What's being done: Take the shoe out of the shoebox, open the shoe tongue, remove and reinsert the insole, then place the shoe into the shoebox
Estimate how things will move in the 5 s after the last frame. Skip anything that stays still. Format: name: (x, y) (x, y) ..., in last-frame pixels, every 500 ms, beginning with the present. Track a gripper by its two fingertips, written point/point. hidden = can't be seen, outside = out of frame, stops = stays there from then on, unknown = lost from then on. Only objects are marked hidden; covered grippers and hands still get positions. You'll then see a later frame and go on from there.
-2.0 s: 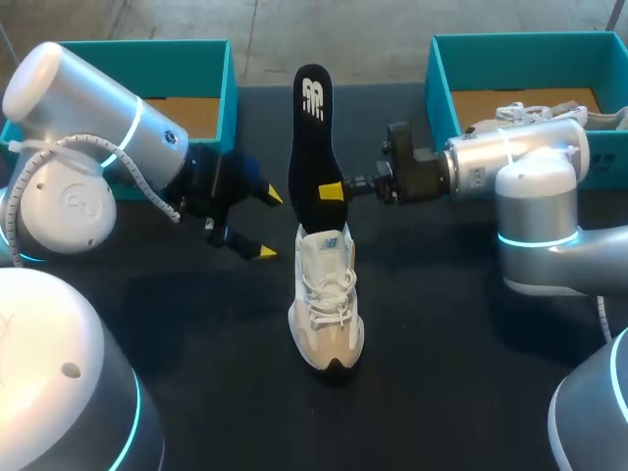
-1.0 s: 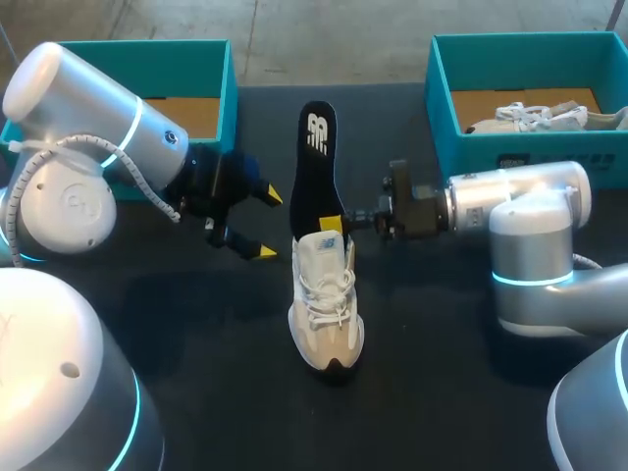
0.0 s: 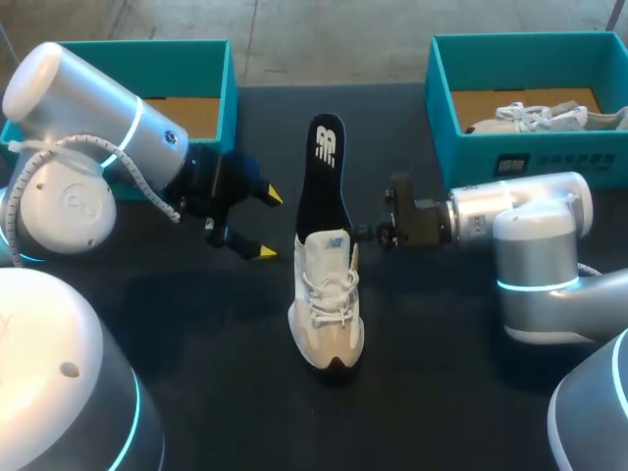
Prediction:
black insole: (324, 209) (323, 209) (324, 211) (325, 218) (323, 228) (322, 232) (322, 232) (323, 236) (321, 250) (322, 253) (323, 257)
robot's right gripper: (323, 239)/(323, 238) (318, 235)/(320, 231) (321, 220)/(322, 216) (324, 227)/(324, 226) (321, 241)/(321, 241) (317, 243)/(318, 242) (320, 225)/(321, 223) (323, 223)/(323, 223) (320, 247)/(320, 246) (316, 238)/(318, 235) (320, 227)/(321, 227)

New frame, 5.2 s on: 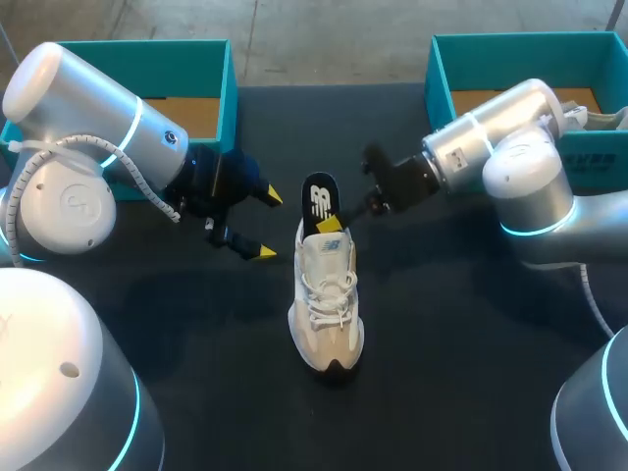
black insole: (324, 259) (322, 275) (324, 276) (324, 277) (324, 279) (325, 281) (325, 283) (325, 286) stops
robot's right gripper: (320, 231)/(320, 231) (317, 252)/(317, 252) (313, 242)/(314, 240) (319, 233)/(319, 233) (317, 253)/(317, 252) (314, 242)/(316, 241) (320, 228)/(320, 227) (317, 236)/(317, 236) (314, 247)/(315, 246) (309, 238)/(311, 236) (307, 233)/(311, 229)

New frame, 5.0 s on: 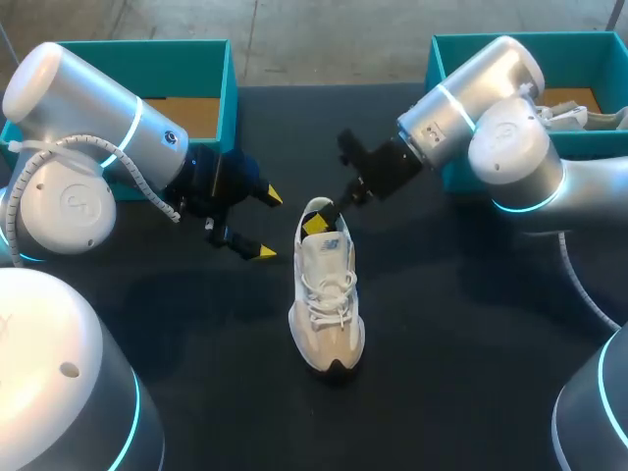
robot's left gripper: (277, 207)/(272, 252) (277, 207)/(272, 252) (277, 207)/(272, 252) (277, 207)/(272, 252) (277, 207)/(272, 252) (276, 206)/(272, 252) (249, 178)/(244, 225) (212, 142)/(213, 191) (181, 122)/(184, 168) (168, 116)/(173, 153) (174, 116)/(173, 154)
robot's right gripper: (307, 233)/(311, 229) (303, 223)/(307, 218) (302, 194)/(305, 186) (315, 191)/(315, 191) (321, 192)/(321, 192) (324, 194)/(324, 194) (319, 208)/(319, 208) (318, 218)/(318, 218) (316, 232)/(316, 232) (317, 240)/(317, 240) (315, 241)/(315, 241)

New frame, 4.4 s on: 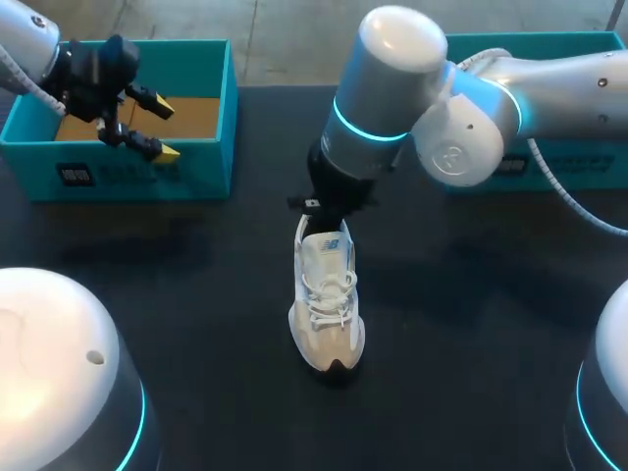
robot's left gripper: (171, 117)/(175, 155) (169, 116)/(169, 153) (182, 120)/(179, 162) stops
robot's right gripper: (317, 240)/(317, 240) (316, 240)/(316, 240) (313, 246)/(313, 246) (321, 253)/(321, 253) (325, 254)/(325, 254) (331, 260)/(331, 260) (333, 235)/(333, 235) (328, 239)/(328, 239) (325, 244)/(325, 244) (328, 247)/(328, 247) (329, 255)/(329, 255)

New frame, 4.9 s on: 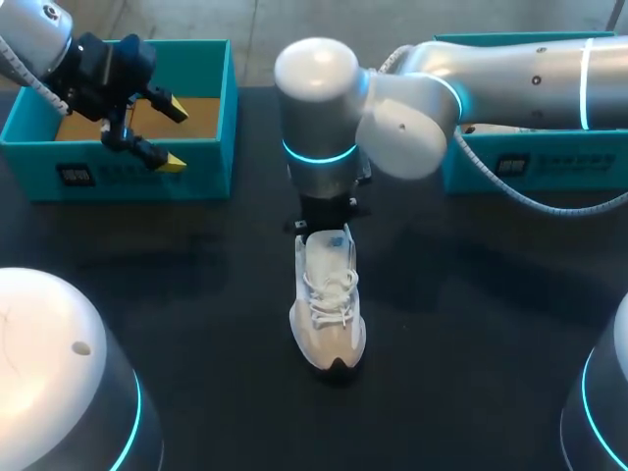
robot's right gripper: (329, 254)/(329, 254) (323, 247)/(323, 247) (325, 251)/(325, 251) (313, 255)/(337, 253) (296, 257)/(347, 252) (293, 249)/(345, 243) (295, 236)/(349, 228) (291, 245)/(343, 238) (306, 267)/(333, 265) (322, 259)/(341, 257) (325, 253)/(343, 251)

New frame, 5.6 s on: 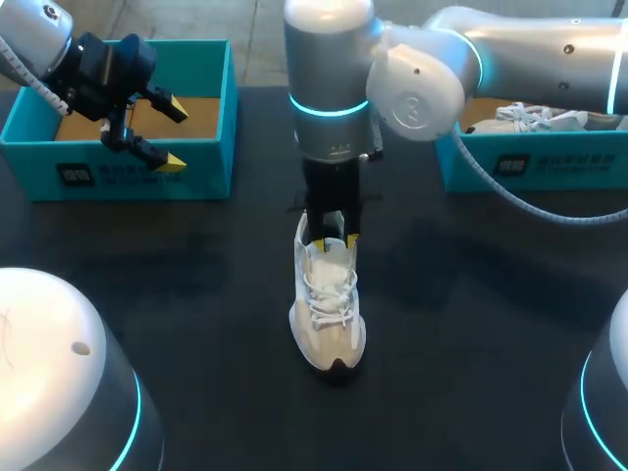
white sneaker: (326, 289) (326, 289) (326, 289) (326, 289) (326, 289) (326, 289) (326, 289) (326, 289) (324, 278) (322, 260) (320, 241)
black insole: (325, 293) (325, 293) (325, 293) (325, 293) (325, 293) (325, 293) (325, 293) (325, 293) (323, 282) (321, 264) (319, 245)
robot's right gripper: (324, 249)/(344, 245) (308, 229)/(346, 206) (316, 232)/(338, 196) (314, 223)/(325, 185) (321, 230)/(326, 192) (326, 225)/(329, 205) (326, 228)/(329, 212) (323, 236)/(327, 203) (323, 223)/(324, 212) (320, 213)/(320, 208) (325, 181)/(325, 176)

